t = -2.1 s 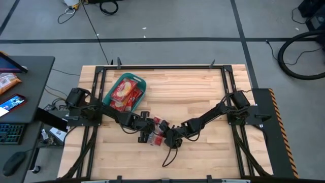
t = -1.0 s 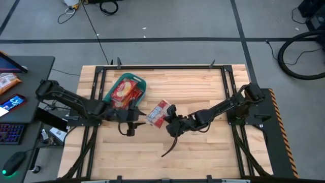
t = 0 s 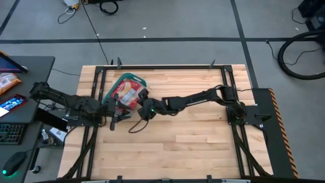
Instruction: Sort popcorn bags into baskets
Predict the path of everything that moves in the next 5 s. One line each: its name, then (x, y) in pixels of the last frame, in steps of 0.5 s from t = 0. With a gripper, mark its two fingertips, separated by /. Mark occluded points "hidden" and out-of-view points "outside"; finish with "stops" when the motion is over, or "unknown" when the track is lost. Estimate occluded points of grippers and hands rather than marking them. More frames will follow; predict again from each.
red and clear popcorn bag: (132, 96) (129, 93) (125, 90) stops
robot's left gripper: (132, 109)/(131, 117) (123, 108)/(121, 115) (122, 108)/(120, 115) (127, 115)/(125, 121) stops
robot's right gripper: (138, 102)/(138, 102) (126, 93)/(126, 92) (130, 90)/(128, 86) (151, 93)/(151, 89) (164, 101)/(165, 97) (175, 106)/(177, 102) (186, 110)/(186, 106) (195, 108)/(195, 105) (200, 104)/(200, 101) (204, 101)/(205, 97) (204, 101)/(205, 97)

